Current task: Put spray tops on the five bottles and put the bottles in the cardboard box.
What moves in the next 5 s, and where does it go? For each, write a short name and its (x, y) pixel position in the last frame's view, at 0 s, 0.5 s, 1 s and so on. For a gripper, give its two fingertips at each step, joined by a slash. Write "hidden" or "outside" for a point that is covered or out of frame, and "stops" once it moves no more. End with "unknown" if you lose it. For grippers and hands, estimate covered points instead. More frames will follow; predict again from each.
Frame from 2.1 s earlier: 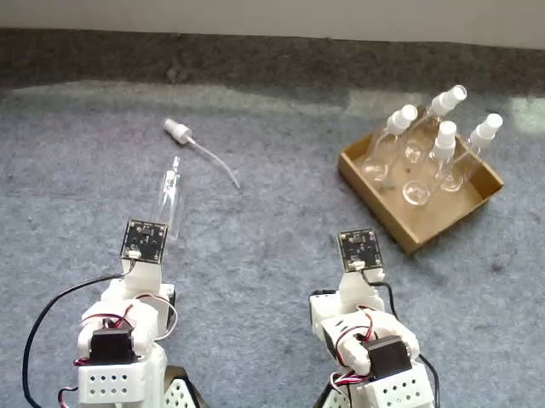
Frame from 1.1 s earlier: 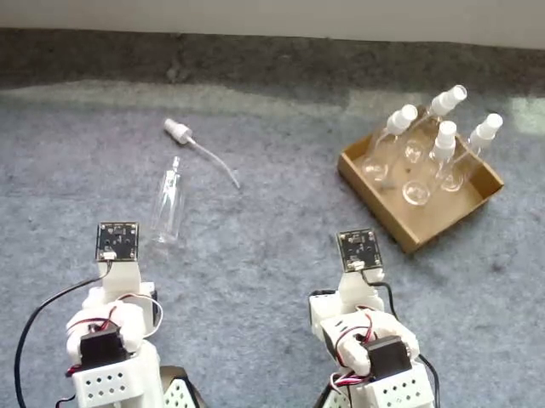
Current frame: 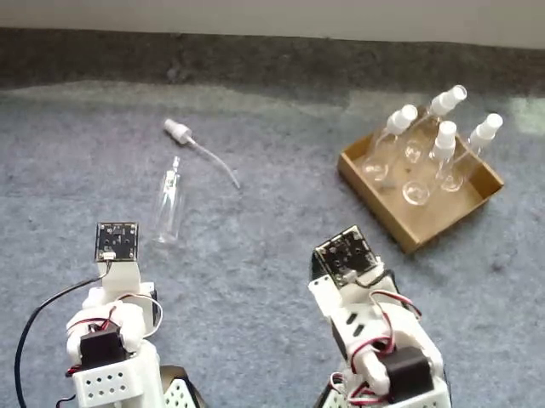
clear plastic bottle: (169, 204) (169, 204) (169, 204) (169, 204) (169, 204) hidden hidden hidden hidden hidden (302, 75)
left gripper: (124, 281)/(131, 281) (115, 284)/(122, 283) (107, 286)/(114, 284) stops
right gripper: (322, 250)/(329, 247) (319, 216)/(328, 212) (251, 186)/(263, 181) (186, 182)/(205, 173) (154, 202)/(188, 189) (152, 208)/(187, 207) (163, 201)/(193, 205) (177, 189)/(206, 189) (214, 165)/(249, 160) (250, 142)/(291, 131) (287, 119)/(334, 102)

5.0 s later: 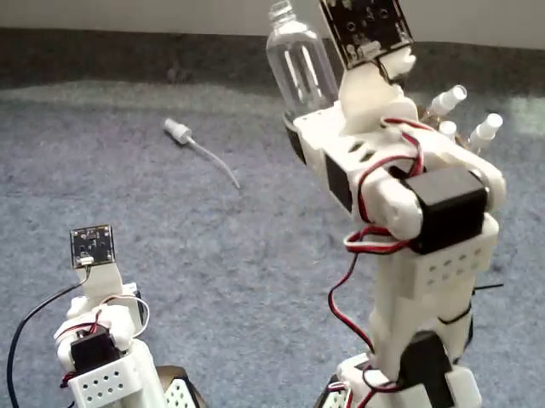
clear plastic bottle: (302, 75) (298, 150) (293, 226) (304, 257) hidden hidden (329, 262) (329, 262) (328, 262) (327, 262) (320, 258)
right gripper: (287, 119)/(334, 102) (289, 186)/(327, 168) (291, 253)/(321, 235) (304, 283)/(331, 263) (314, 293)/(342, 272) (318, 289)/(350, 267) (318, 272)/(352, 251) (313, 263)/(348, 244) (306, 262)/(341, 244) (304, 262)/(337, 245) (296, 252)/(329, 236)

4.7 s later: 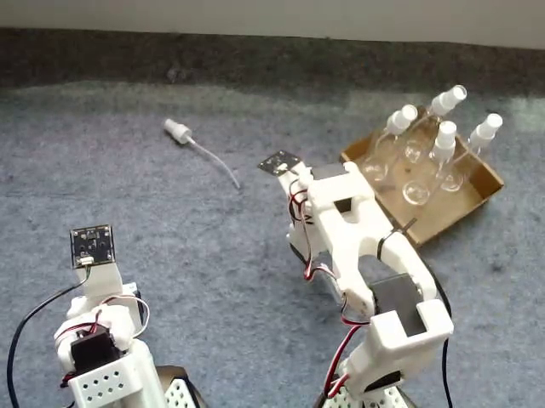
clear plastic bottle: (327, 262) (316, 255) hidden hidden hidden hidden hidden hidden hidden hidden hidden
left gripper: (107, 286)/(114, 284) (107, 286)/(114, 284) (112, 283)/(119, 281) (114, 275)/(121, 274) (109, 260)/(116, 260) (123, 221)/(130, 221) (142, 180)/(153, 179) (156, 156)/(191, 142) (164, 144)/(201, 125) (166, 141)/(192, 126) (166, 144)/(185, 134)
right gripper: (304, 262)/(336, 245) (291, 246)/(324, 231) (282, 244)/(315, 228) (275, 246)/(309, 230) (271, 252)/(306, 234) stops

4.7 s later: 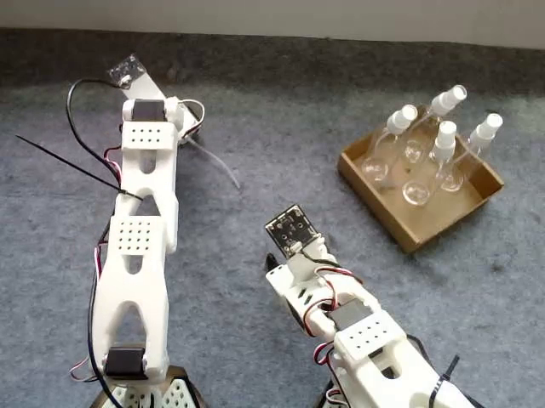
white spray top with tube: (196, 146) (186, 159) (169, 130) (171, 145) (157, 183) (152, 245) (142, 279) (149, 284) (150, 279) (155, 262) (160, 252)
left gripper: (166, 140)/(189, 127) (165, 147)/(183, 138) (149, 105)/(168, 98) (157, 110)/(175, 105) (141, 141)/(161, 137) (142, 211)/(162, 210) (134, 244)/(153, 244) (141, 250)/(159, 252) (143, 245)/(160, 246) (148, 229)/(166, 231) (154, 221)/(172, 223)

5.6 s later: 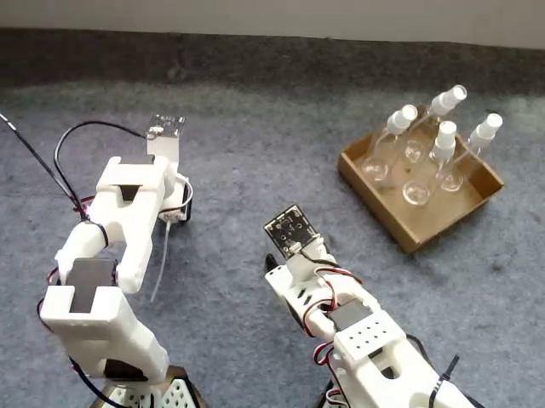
white spray top with tube: (166, 241) (166, 242) (167, 241) (168, 243) (168, 243) (168, 243) (168, 243) (168, 243) (168, 243) (158, 243) (166, 227)
left gripper: (161, 212)/(180, 214) (157, 215)/(183, 223) (156, 208)/(195, 213) (158, 215)/(197, 220) (158, 216)/(198, 221) (156, 211)/(194, 215) (154, 210)/(192, 214) (155, 212)/(193, 217) (149, 217)/(188, 220) (148, 217)/(174, 219) (162, 201)/(185, 206)

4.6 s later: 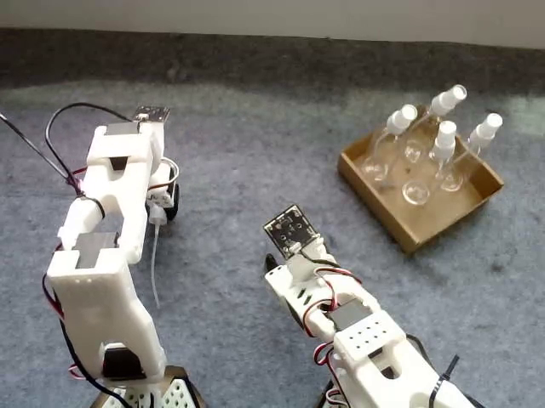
clear plastic bottle: hidden hidden (291, 243) (293, 227) (296, 225) (296, 230) (285, 241) (274, 244) (269, 240) stops
white spray top with tube: (155, 243) (168, 223) (179, 209) (182, 203) (190, 197) (169, 202) (192, 156) (199, 130) (190, 120) (188, 126) (192, 141)
left gripper: (148, 217)/(170, 219) (166, 197)/(189, 203) (174, 172)/(195, 176) (178, 166)/(202, 170) (179, 166)/(207, 168) (148, 165)/(186, 167) (162, 126)/(201, 123) (166, 102)/(204, 95) (155, 89)/(193, 80) (153, 94)/(190, 85) (158, 112)/(196, 101)
right gripper: (268, 254)/(305, 235) (268, 254)/(305, 235) (266, 244)/(304, 225) (266, 224)/(304, 200) (267, 218)/(306, 195) (267, 224)/(307, 201) (257, 239)/(293, 212) (246, 242)/(281, 211) (240, 237)/(275, 204) stops

